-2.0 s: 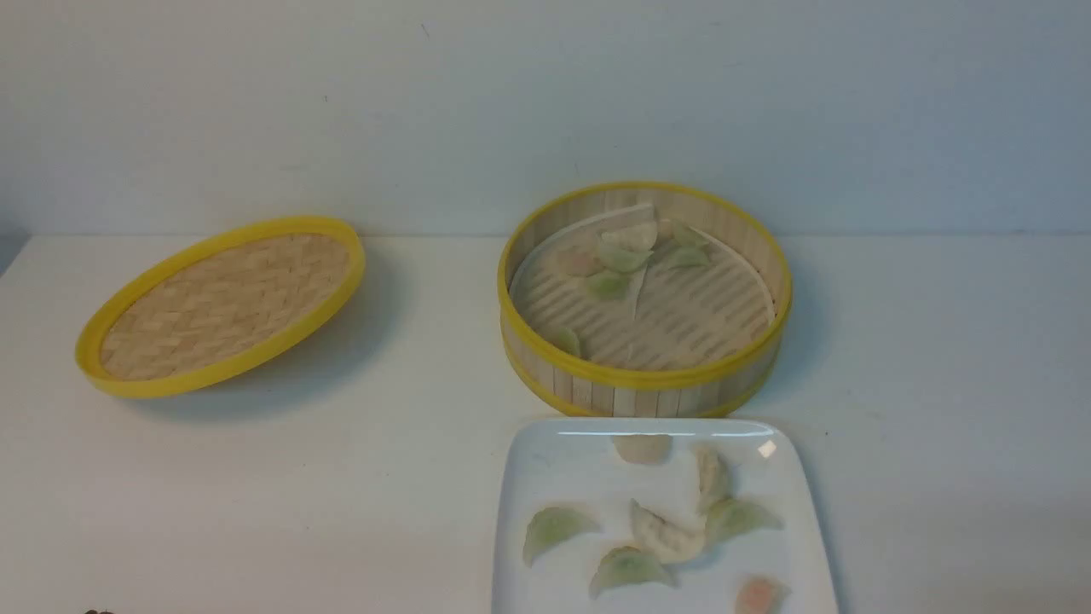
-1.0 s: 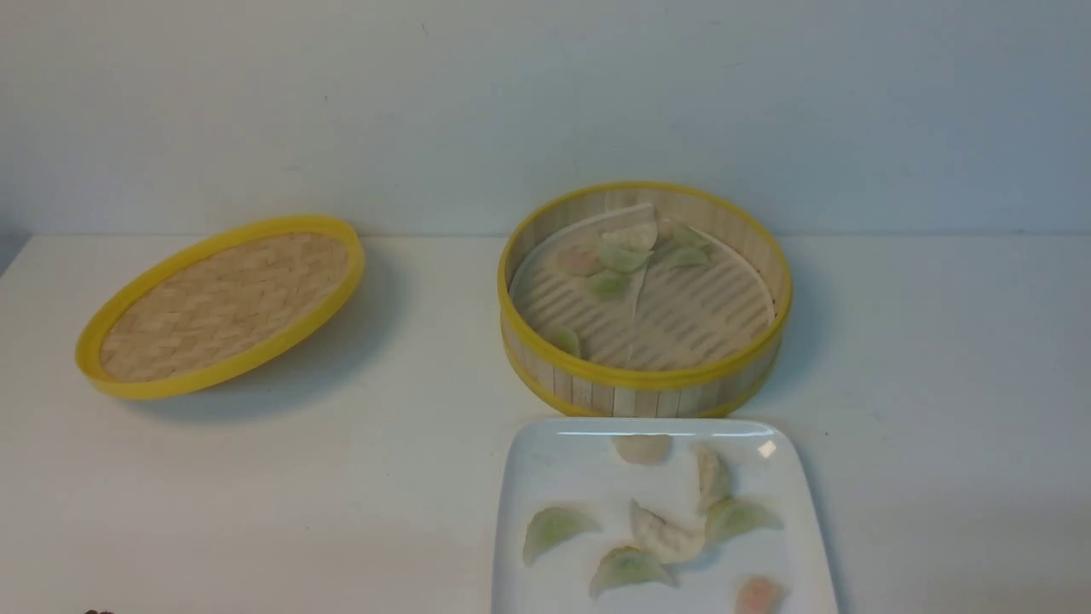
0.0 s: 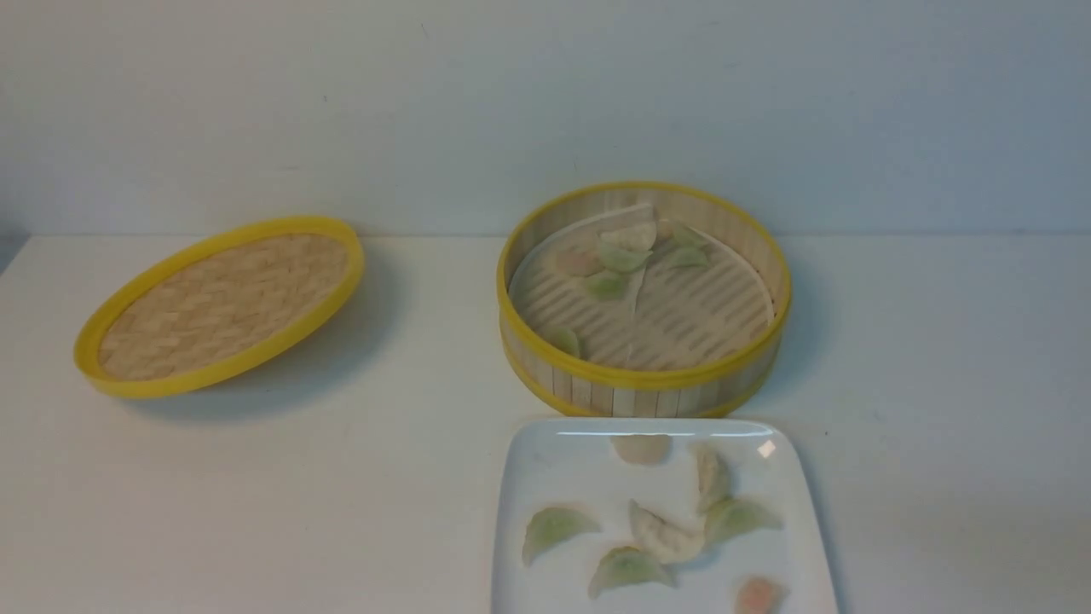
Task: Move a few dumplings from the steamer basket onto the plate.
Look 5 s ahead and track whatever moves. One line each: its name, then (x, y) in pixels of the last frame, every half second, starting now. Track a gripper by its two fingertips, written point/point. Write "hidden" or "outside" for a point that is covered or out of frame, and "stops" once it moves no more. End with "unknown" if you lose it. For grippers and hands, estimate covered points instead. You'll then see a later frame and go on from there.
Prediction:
green dumpling: (564, 346) (564, 346) (564, 346) (564, 346) (564, 346) hidden hidden hidden (556, 329) (567, 477) (590, 489)
robot's left gripper: outside outside (313, 337)/(313, 337) (493, 252)/(494, 252) (558, 276)/(596, 302) (552, 324)/(593, 352) (558, 324)/(587, 343) (563, 143)/(600, 162) (554, 316)/(591, 333) (555, 472)/(588, 491) (564, 454)/(609, 481)

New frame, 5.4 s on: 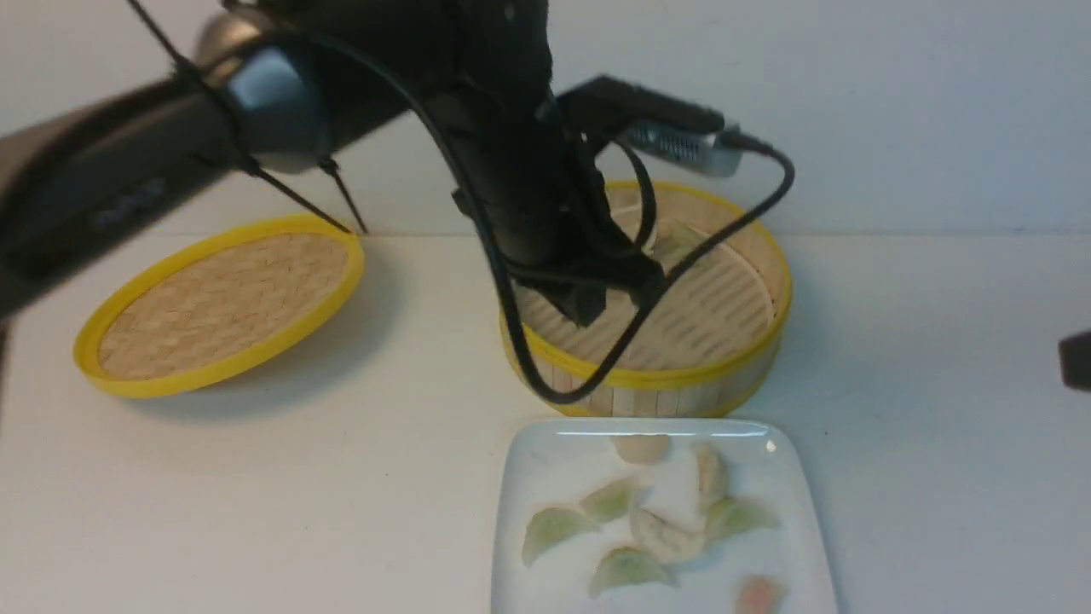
green dumpling: hidden (607, 285) (607, 285) hidden hidden hidden (598, 280) hidden hidden hidden (626, 298)
robot's left gripper: (590, 314)/(592, 315) (410, 245)/(410, 245) (148, 317)/(148, 317) (10, 266)/(10, 266) outside outside outside stops
robot's right gripper: (1081, 370)/(1081, 370) (790, 200)/(790, 200) (619, 217)/(647, 205) (590, 289)/(628, 272) (586, 294)/(623, 276) (594, 281)/(612, 273) (626, 240)/(626, 240) (597, 271)/(627, 255) (589, 284)/(610, 270) (649, 242)/(652, 240) (666, 204)/(668, 204)

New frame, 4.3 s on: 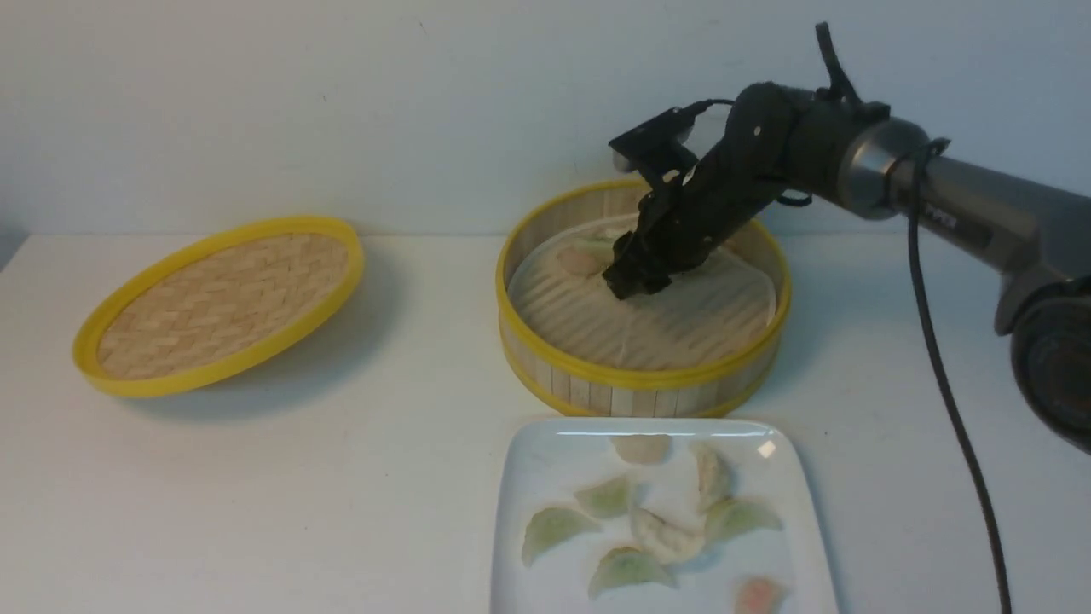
green dumpling: hidden hidden (626, 298) hidden hidden hidden hidden hidden hidden (690, 605) (690, 605)
robot's left gripper: outside outside outside outside outside outside outside outside outside outside (41, 109)/(41, 109)
robot's right gripper: (615, 288)/(637, 274) (677, 196)/(678, 195) (620, 252)/(643, 239) (616, 299)/(641, 282) (644, 201)/(673, 183) (748, 164)/(787, 144) (740, 579)/(769, 555) (683, 600)/(713, 575) (666, 565)/(707, 530) outside outside

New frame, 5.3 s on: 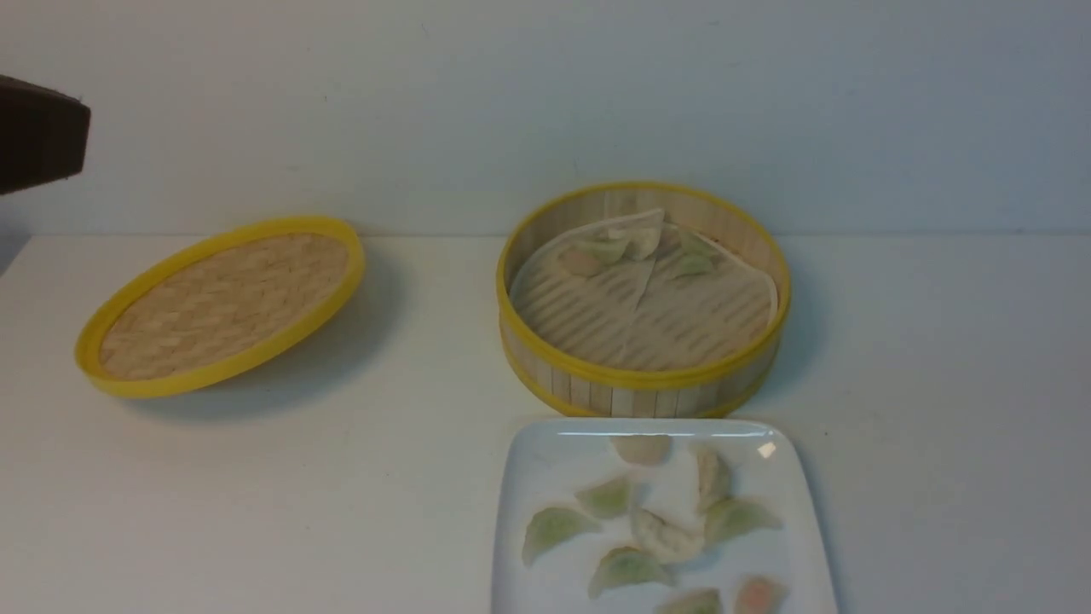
robot's left gripper: (65, 124)/(65, 124) (54, 285)/(54, 285) (121, 393)/(121, 393) (44, 463)/(44, 463) outside outside stops

